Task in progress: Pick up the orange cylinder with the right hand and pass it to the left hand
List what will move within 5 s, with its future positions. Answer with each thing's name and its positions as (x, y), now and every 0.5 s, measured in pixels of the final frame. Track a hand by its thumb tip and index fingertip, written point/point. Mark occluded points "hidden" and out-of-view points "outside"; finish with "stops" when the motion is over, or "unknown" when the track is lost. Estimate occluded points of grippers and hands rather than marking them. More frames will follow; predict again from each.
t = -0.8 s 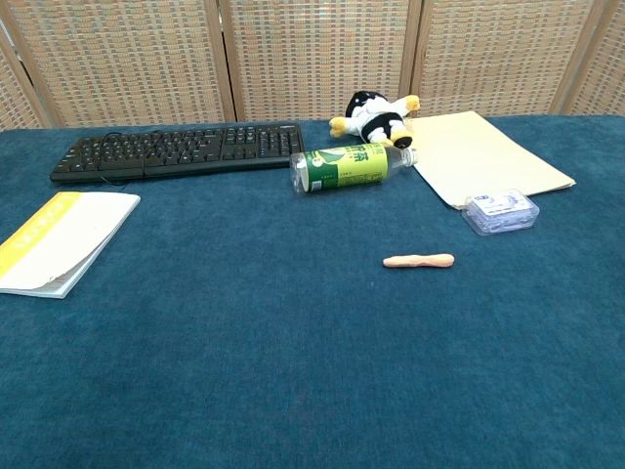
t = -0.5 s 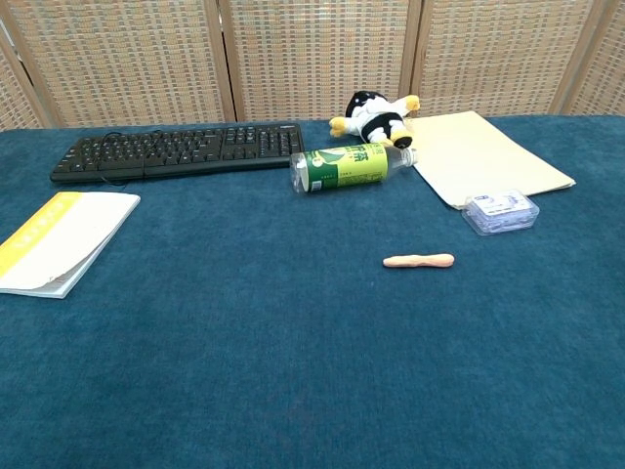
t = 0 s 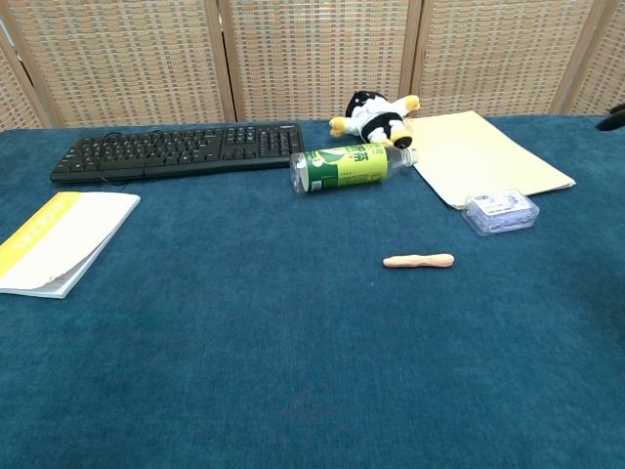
orange cylinder: (419, 261) (419, 261) (419, 261) (419, 261) (419, 260) (412, 252) (364, 210) (311, 177) (300, 176) (304, 183) (301, 183)
right hand: (623, 186)/(598, 127) (501, 231)/(478, 193) (438, 264)/(422, 240) (430, 273)/(418, 254) (428, 267)/(420, 253) (419, 253)/(413, 244) (373, 213)/(369, 204) (321, 184)/(321, 174) (308, 185)/(309, 174) (312, 191)/(314, 180) (309, 190)/(311, 179)
left hand: outside outside outside outside outside outside outside outside (153, 163)/(193, 95) (238, 186)/(260, 140) (284, 195)/(299, 159)

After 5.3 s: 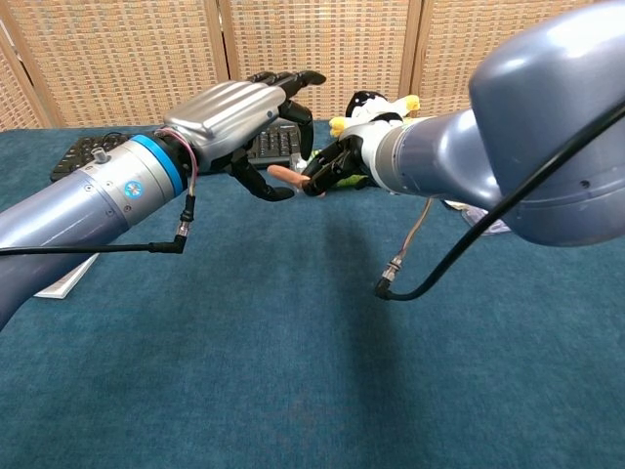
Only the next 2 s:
orange cylinder: (296, 180) (300, 179) (304, 178) (305, 178) (309, 179)
right hand: (304, 187)/(305, 176) (309, 187)/(309, 176) (312, 186)/(312, 175) (314, 186)/(314, 175) (318, 187)/(318, 175)
left hand: (292, 192)/(306, 157) (291, 186)/(300, 161) (294, 183)/(299, 167) (297, 181)/(299, 168) (300, 181)/(302, 170)

